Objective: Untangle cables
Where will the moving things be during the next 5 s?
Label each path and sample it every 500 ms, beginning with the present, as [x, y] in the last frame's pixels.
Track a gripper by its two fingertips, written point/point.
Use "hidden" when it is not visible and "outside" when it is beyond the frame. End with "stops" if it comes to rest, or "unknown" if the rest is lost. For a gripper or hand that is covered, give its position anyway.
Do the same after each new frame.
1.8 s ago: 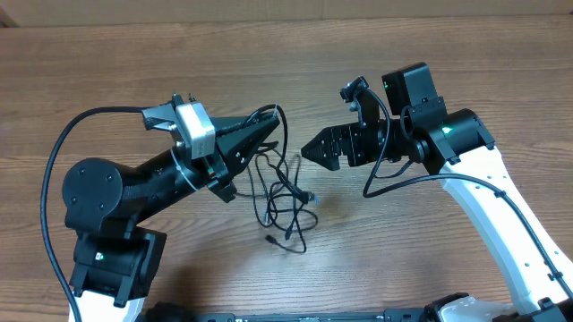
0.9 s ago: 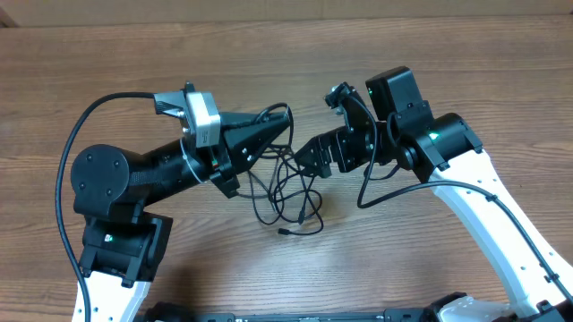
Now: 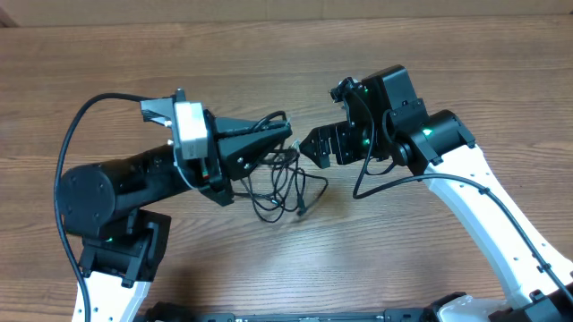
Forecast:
thick black cable: [278, 161] [283, 175] [285, 175] [286, 174] [283, 179] [279, 186] [285, 186] [297, 179] [294, 169] [286, 161] [277, 152]
black cable with large plugs: [292, 186] [294, 216] [296, 216] [299, 216] [285, 231] [279, 238] [295, 231] [322, 204] [351, 177] [381, 157] [379, 157]
thin black cable: [270, 190] [276, 199] [277, 200] [278, 202] [274, 213] [272, 218] [279, 216] [287, 200] [293, 190] [293, 182] [290, 179]
robot's left gripper: [290, 129]/[290, 129] [290, 137]/[290, 137] [295, 133]/[295, 133] [296, 136]/[296, 136] [297, 138]/[297, 138] [298, 144]/[298, 144] [298, 144]/[298, 144] [301, 151]/[301, 151] [276, 146]/[276, 146] [221, 144]/[221, 144] [199, 135]/[199, 135]
robot's right gripper: [304, 148]/[341, 138] [306, 154]/[344, 144] [297, 160]/[331, 150] [284, 172]/[312, 163] [267, 189]/[299, 179] [258, 202]/[285, 194] [273, 198]/[273, 198] [301, 167]/[301, 167] [363, 130]/[363, 130] [430, 129]/[430, 129] [440, 133]/[444, 137]

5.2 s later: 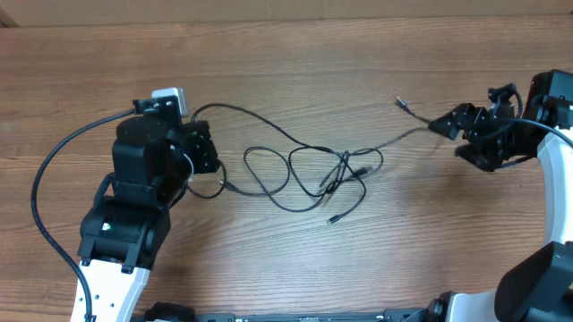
thick black cable: [273, 148] [277, 133] [285, 139] [288, 144] [291, 149] [295, 157] [295, 135] [304, 94] [321, 92] [338, 90] [346, 98]
black cable with large plugs: [369, 161] [360, 140] [347, 142] [344, 150] [344, 162] [345, 179] [340, 183] [329, 150] [324, 136] [318, 122] [315, 124]
thin black cable: [288, 179] [284, 179] [283, 179] [283, 179] [285, 181] [288, 183] [284, 182] [283, 161] [286, 152] [290, 142] [291, 145]
robot's left gripper: [207, 121]/[207, 121] [238, 92]/[238, 92] [269, 106]/[269, 106] [279, 113]/[279, 113] [281, 115]/[281, 115] [282, 117]/[282, 117] [260, 117]/[260, 117] [249, 129]/[265, 137] [248, 145]/[269, 153] [284, 161]/[305, 199] [279, 148]/[303, 195]
robot's right gripper: [429, 127]/[454, 151] [403, 139]/[432, 156] [327, 152]/[352, 138] [310, 158]/[327, 128] [296, 153]/[299, 137] [298, 154]/[298, 154] [311, 119]/[311, 119] [317, 66]/[317, 66] [318, 24]/[318, 24] [326, 7]/[326, 7] [319, 39]/[319, 39]

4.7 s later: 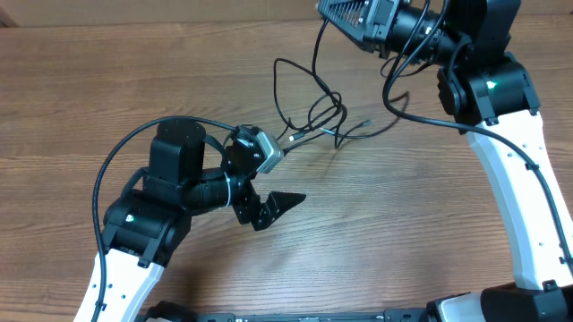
thick black cable: [345, 89] [346, 104] [347, 118] [342, 122] [340, 123] [347, 114] [354, 106] [360, 98] stops
black cable with large plugs: [315, 116] [314, 129] [313, 141] [315, 162] [317, 179] [319, 179] stops
thin black cable: [291, 139] [291, 149] [291, 158] [292, 172] [293, 183] [293, 183] [292, 183] [290, 183] stops
robot's left gripper: [282, 157]/[304, 196] [268, 139]/[295, 186] [265, 125]/[284, 178] [281, 115]/[295, 168] [298, 147]/[304, 197] [301, 175]/[302, 224] [303, 178]/[303, 227] [309, 170]/[310, 209] [314, 169]/[314, 201] [313, 175]/[313, 202] [320, 185]/[320, 209]
robot's right gripper: [323, 11]/[323, 11] [317, 47]/[317, 47] [313, 66]/[313, 66] [305, 93]/[305, 93] [302, 79]/[302, 79] [322, 20]/[322, 20] outside outside outside stops

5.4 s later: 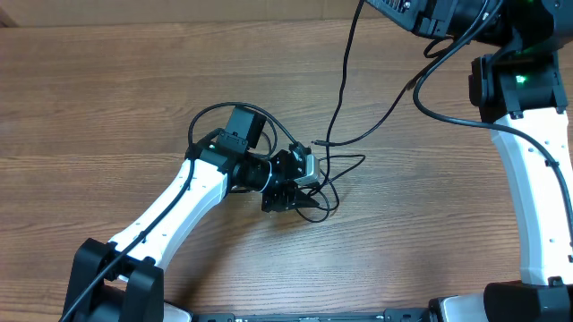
thick black cable: [360, 98] [360, 98] [392, 92] [445, 80] [504, 75] [527, 107] [532, 136] [540, 155] [541, 164] stops
black cable with large plugs: [322, 181] [322, 183] [319, 188] [313, 196] [309, 201] [309, 201] [309, 200] [309, 198] [310, 196] [310, 195] [309, 188]
thin black cable: [286, 183] [286, 185] [284, 191] [279, 198] [276, 204] [276, 203] [276, 203] [277, 201] [278, 200] [279, 199] [277, 193]
robot's left gripper: [318, 187]/[318, 204] [319, 194]/[319, 198] [318, 199]/[318, 199] [309, 217]/[309, 217] [303, 210]/[303, 210] [303, 209]/[303, 209] [304, 207]/[304, 208] [307, 205]/[307, 205] [310, 204]/[310, 205] [311, 202]/[311, 202] [311, 192]/[311, 192]
robot's right gripper: outside outside outside outside outside [557, 40]/[557, 40] outside outside outside outside [535, 120]/[566, 152]

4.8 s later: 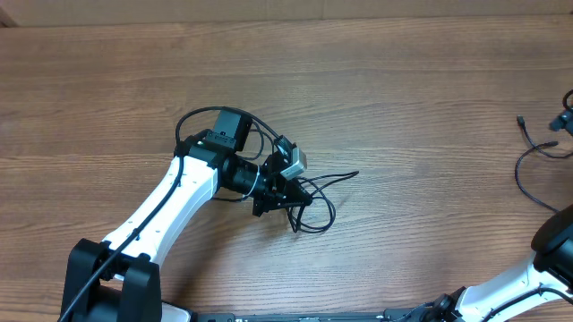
black cable with large plugs: [311, 195] [306, 179] [301, 162] [298, 153] [295, 155] [297, 165] [299, 174] [299, 174] [299, 174] [299, 171] [320, 154]
thin black cable: [279, 199] [274, 185] [269, 172] [264, 165] [258, 166] [257, 180] [260, 178] stops
robot's left gripper: [311, 201]/[311, 201] [299, 178]/[300, 178] [289, 155]/[289, 155] [266, 133]/[266, 134] [249, 130]/[249, 130] [241, 125]/[256, 128] [209, 126]/[256, 131] [190, 130]/[232, 143] stops
robot's right gripper: [552, 127]/outside [515, 112]/[546, 140] [436, 90]/[475, 99] [341, 112]/[378, 101] [301, 136]/[334, 116] [302, 137]/[335, 117] [307, 138]/[347, 130] [305, 138]/[345, 153] [305, 153]/[335, 172] [325, 171]/[325, 171] [340, 120]/[340, 120]

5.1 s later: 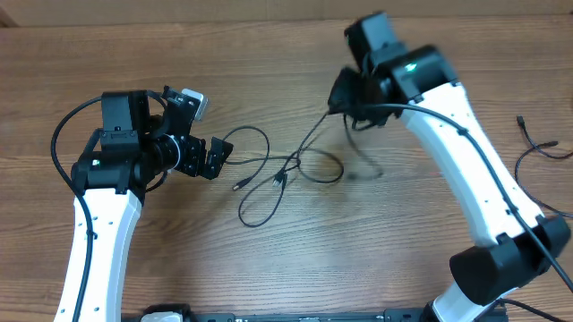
black cable with large plugs: [324, 150] [352, 85] [350, 73] [317, 61] [333, 102] [342, 119] [331, 104] [346, 113] [356, 123] stops
thin black cable: [261, 175] [290, 153] [292, 148] [287, 143] stops
robot's right gripper: [343, 101]/[343, 101] [377, 32]/[377, 32] [370, 13]/[370, 13] outside [355, 61]/[355, 61] [361, 75]/[361, 75] [319, 47]/[319, 47] [362, 38]/[407, 63] [346, 65]/[395, 84] [302, 94]/[346, 93] [292, 132]/[329, 126]

